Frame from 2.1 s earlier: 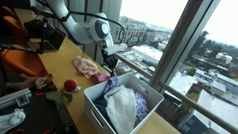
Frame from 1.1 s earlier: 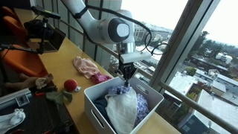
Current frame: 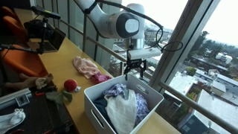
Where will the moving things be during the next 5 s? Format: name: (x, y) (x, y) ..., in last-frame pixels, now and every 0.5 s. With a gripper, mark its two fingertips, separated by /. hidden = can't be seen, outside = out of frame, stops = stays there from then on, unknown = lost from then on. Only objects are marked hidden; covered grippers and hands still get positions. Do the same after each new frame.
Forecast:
gripper: (141, 77)/(127, 80) (142, 62)/(128, 66) (119, 59)/(107, 60) (108, 62)/(96, 63) (104, 71)/(93, 71) (101, 73)/(90, 73) (100, 73)/(92, 73) (99, 75)/(98, 75) (102, 75)/(97, 75) (103, 75)/(93, 75) (99, 77)/(94, 77)

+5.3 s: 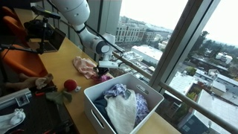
magenta garment: (102, 79) (114, 74) (127, 68) (138, 63) (149, 61) (156, 64) (154, 74) (149, 83) (142, 90) (137, 93) (131, 95)
gripper: (100, 79)/(99, 79) (111, 73)/(111, 73) (132, 60)/(132, 61) (156, 47)/(155, 47) (166, 45)/(166, 45) (186, 30)/(185, 30) (179, 38)/(178, 38) (166, 54)/(165, 54) (149, 65)/(148, 65) (139, 70)/(139, 70) (141, 70)/(134, 70)

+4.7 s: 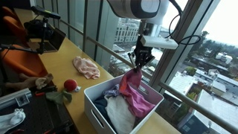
magenta garment: (135, 94) (128, 97) stops
pale pink garment: (86, 67) (86, 67) (86, 67) (86, 67) (86, 67) (86, 67) (87, 69) (94, 71) (103, 74) (119, 68) (137, 57)
gripper: (138, 72)/(136, 72) (144, 59)/(132, 59) (124, 46)/(110, 46) (98, 45)/(86, 44) (91, 55)/(81, 54) (90, 65)/(81, 64) (91, 71)/(83, 71) (97, 73)/(93, 73) (112, 72)/(112, 72) (127, 57)/(127, 57) (149, 30)/(148, 30)

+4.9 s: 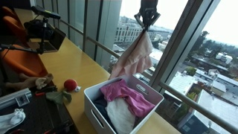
pale pink garment: (134, 59) (154, 45) (155, 56) (151, 74) (141, 82) (129, 87) (127, 92) stops
gripper: (145, 34)/(144, 34) (172, 1)/(172, 1) (174, 20)/(173, 20) (163, 48)/(162, 48) (139, 56)/(139, 56) (131, 70)/(130, 70) (128, 70)/(121, 70) (128, 58)/(111, 57) (105, 62)/(89, 61) (86, 64)/(71, 62) (79, 66)/(65, 64)

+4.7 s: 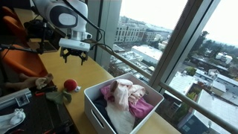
red plush radish with green leaves: (64, 92) (64, 92) (64, 92) (64, 92) (64, 92) (74, 85) (86, 76) (106, 56) (125, 60) (118, 85) (113, 100)
gripper: (81, 64)/(67, 63) (78, 68)/(64, 65) (77, 74)/(64, 72) (75, 82)/(62, 80) (76, 86)/(64, 84) (77, 85)/(73, 85) (92, 72)/(90, 72) (114, 47)/(111, 47) (135, 47)/(132, 47) (128, 73)/(125, 73) (122, 88)/(120, 88)

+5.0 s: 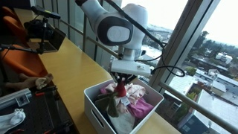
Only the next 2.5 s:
red plush radish with green leaves: (113, 100) (112, 105) stops
gripper: (122, 88)/(120, 88) (122, 96)/(116, 95) (131, 87)/(117, 85) (132, 65)/(116, 65) (108, 50)/(94, 50) (96, 47)/(82, 46)

